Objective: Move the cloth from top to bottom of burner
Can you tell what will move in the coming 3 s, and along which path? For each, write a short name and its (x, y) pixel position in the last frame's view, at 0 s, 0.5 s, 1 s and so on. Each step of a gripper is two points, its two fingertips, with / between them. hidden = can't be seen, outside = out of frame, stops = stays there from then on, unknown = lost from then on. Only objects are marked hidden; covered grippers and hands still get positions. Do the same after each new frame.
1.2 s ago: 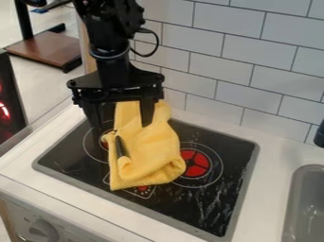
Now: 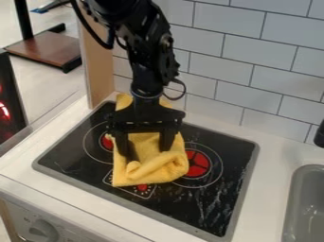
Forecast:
yellow cloth: (148, 143) (149, 143) (157, 150) (173, 165) (187, 179) (185, 189) (183, 196)
black robot gripper: (123, 155)/(165, 151) (125, 158)/(166, 152) (133, 167)/(174, 160) (147, 183)/(191, 178) (159, 198)/(206, 196) (151, 201)/(201, 202) (138, 190)/(194, 191)

